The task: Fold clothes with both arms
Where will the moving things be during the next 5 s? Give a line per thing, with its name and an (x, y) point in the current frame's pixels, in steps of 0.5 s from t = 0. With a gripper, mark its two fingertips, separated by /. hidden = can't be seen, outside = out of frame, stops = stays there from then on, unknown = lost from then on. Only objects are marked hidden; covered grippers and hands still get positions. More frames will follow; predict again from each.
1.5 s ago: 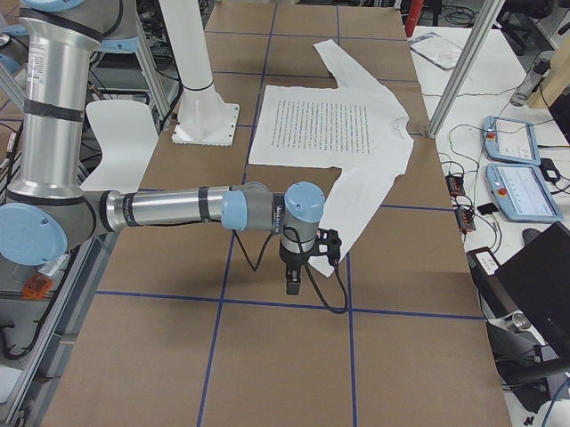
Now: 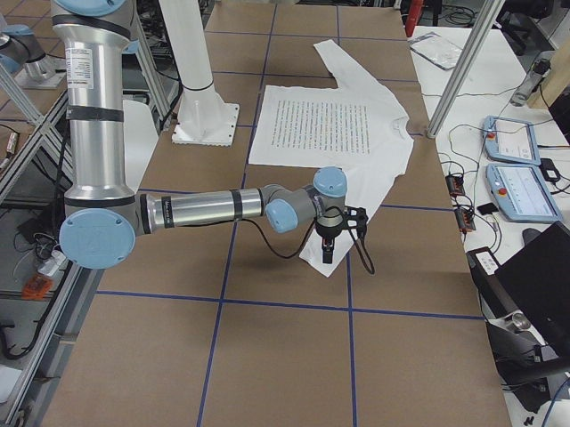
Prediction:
white long-sleeve printed shirt: (342, 141) (342, 141) (342, 141) (342, 141) (342, 141) (342, 139) (341, 135) (340, 130) (338, 126) (336, 122) (336, 122)
robot's right gripper: (328, 237)/(328, 261) (325, 240)/(321, 262) (317, 244)/(311, 263) (313, 247)/(308, 262) (308, 257)/(307, 262) (314, 247)/(314, 247) (349, 191)/(349, 191) (364, 139)/(365, 140) (357, 98)/(357, 98) (345, 77)/(345, 77) (333, 77)/(333, 77)

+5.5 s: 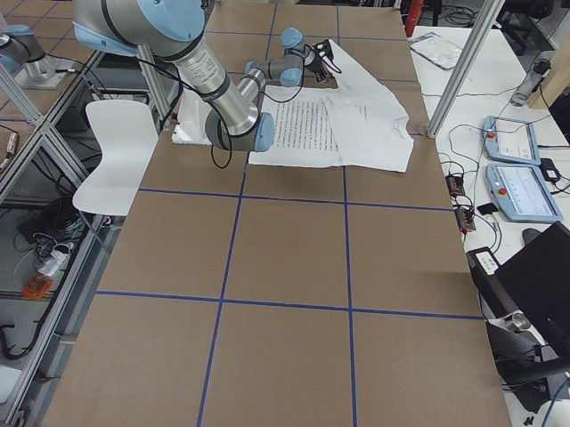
robot's left gripper: outside outside outside (339, 10)/(334, 16) (328, 28)/(325, 34) (321, 39)/(317, 44) (318, 42)/(314, 47) stops
robot's right gripper: (326, 76)/(327, 81) (331, 78)/(333, 92) (355, 110)/(357, 126) (365, 166)/(372, 186) (358, 196)/(366, 218) (356, 199)/(364, 222) (356, 200)/(363, 222) (354, 202)/(362, 225) stops

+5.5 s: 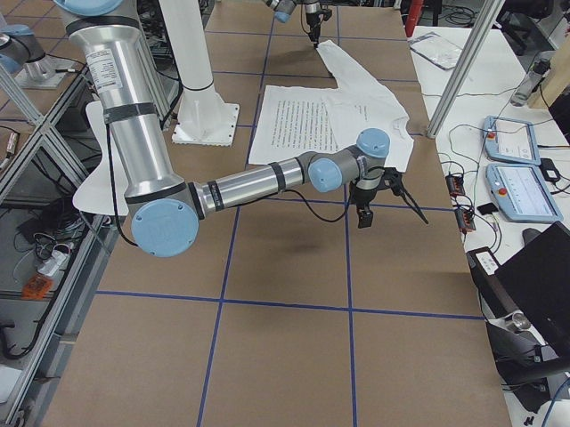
robot's left gripper: (317, 47)/(315, 49) (318, 47)/(318, 47) (326, 47)/(325, 47) (339, 52)/(339, 52) (339, 72)/(339, 72) (342, 86)/(342, 87) (334, 101)/(334, 101) (321, 117)/(321, 117) (316, 125)/(316, 126) (315, 119)/(314, 123) (322, 92)/(318, 99)
robot's right gripper: (354, 204)/(361, 226) (354, 203)/(361, 226) (354, 202)/(361, 224) (354, 201)/(361, 223) (355, 201)/(362, 223) (355, 202)/(362, 224) (354, 202)/(361, 224) (354, 202)/(361, 225) (354, 202)/(361, 225) (357, 195)/(363, 217) (355, 164)/(358, 183)

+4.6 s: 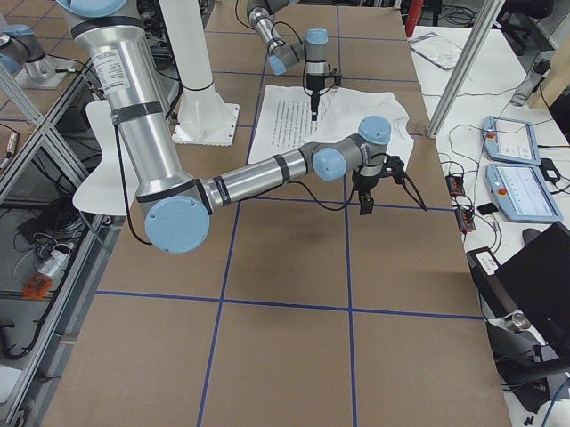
robot's left gripper: (316, 116)/(314, 122) (324, 88)/(319, 94) (334, 64)/(326, 71) (338, 51)/(329, 57) stops
robot's right gripper: (357, 191)/(363, 213) (354, 159)/(356, 178) (339, 135)/(339, 151) (336, 126)/(335, 138) (333, 124)/(332, 134) (329, 127)/(328, 136) (328, 131)/(327, 140) (326, 136)/(326, 143) (323, 154)/(327, 159) (325, 154)/(330, 160) (332, 130)/(333, 140)

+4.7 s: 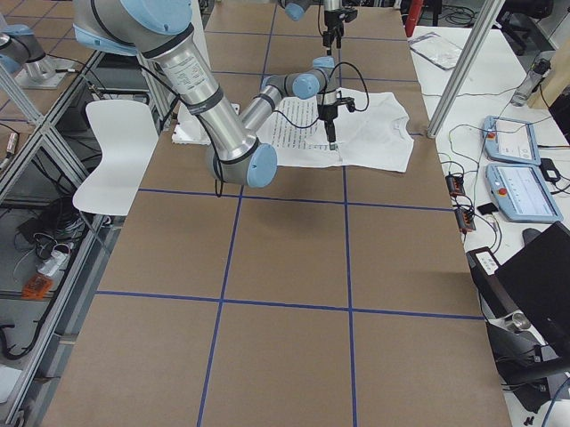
robot's left gripper: (338, 50)/(329, 56) (338, 50)/(329, 56) (338, 50)/(329, 56) (338, 49)/(329, 56) (338, 49)/(329, 56) (338, 49)/(329, 56) (338, 50)/(329, 56) (338, 50)/(329, 56) (337, 50)/(329, 57) (328, 51)/(321, 58) (302, 57)/(296, 64)
robot's right gripper: (330, 141)/(333, 150) (328, 127)/(329, 137) (324, 129)/(325, 136) (324, 130)/(324, 136) (324, 133)/(324, 135) (325, 135)/(325, 135) (324, 149)/(324, 149) (322, 156)/(322, 157) (324, 152)/(324, 157) (309, 138)/(309, 152) (286, 137)/(282, 152)

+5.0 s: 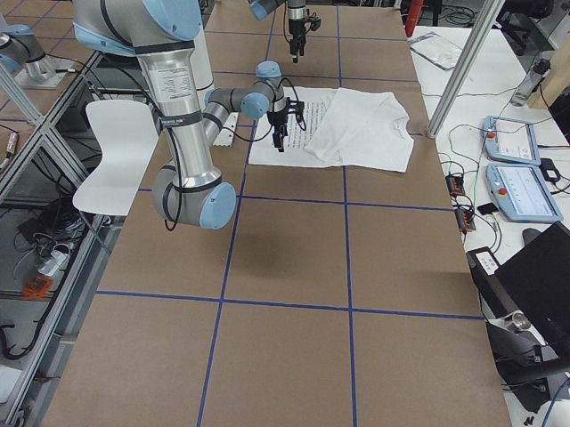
robot's left gripper: (302, 57)/(296, 64) (280, 72)/(278, 80) (275, 80)/(273, 89) (273, 84)/(271, 93) (272, 86)/(270, 94) (271, 88)/(270, 93) (271, 88)/(270, 93) (270, 90)/(270, 91) (269, 90)/(269, 90) stops
robot's right gripper: (286, 137)/(283, 152) (280, 138)/(277, 153) (280, 138)/(276, 153) (280, 138)/(276, 153) (279, 138)/(276, 153) (279, 138)/(275, 153) (278, 138)/(275, 153) (278, 139)/(274, 154) (272, 142)/(268, 156) (263, 145)/(259, 158) (259, 153)/(256, 163)

